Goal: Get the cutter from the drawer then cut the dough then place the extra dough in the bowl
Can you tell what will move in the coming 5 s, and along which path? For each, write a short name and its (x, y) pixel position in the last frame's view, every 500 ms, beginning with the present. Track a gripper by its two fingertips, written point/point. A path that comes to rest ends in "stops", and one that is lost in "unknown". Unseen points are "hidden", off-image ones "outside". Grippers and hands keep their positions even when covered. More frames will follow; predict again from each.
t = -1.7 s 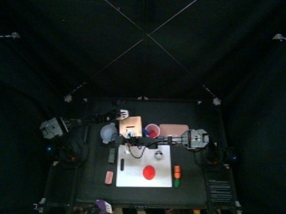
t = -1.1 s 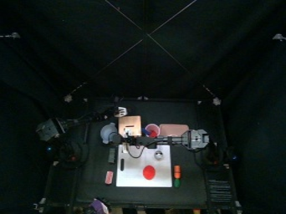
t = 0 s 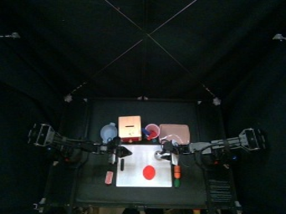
silver dough cutter: (159, 155) (157, 155) (157, 155) (157, 155) (156, 157) (154, 160) (152, 164) (150, 172) stops
left gripper: (132, 153)/(132, 154) (137, 154)/(137, 158) (139, 155)/(139, 160) (139, 155)/(139, 160) (138, 155)/(139, 160) (138, 155)/(139, 159) (138, 155)/(139, 159) (138, 154)/(138, 159) (138, 154)/(138, 159) (138, 155)/(138, 160) (140, 160)/(140, 165)
right gripper: (158, 154)/(160, 157) (157, 152)/(159, 155) (156, 152)/(159, 154) (157, 152)/(159, 154) (156, 154)/(157, 157) (153, 158)/(154, 161) (151, 163)/(151, 165) (149, 170)/(149, 172) (149, 170)/(150, 173) (148, 168)/(151, 176) (151, 168)/(152, 176)

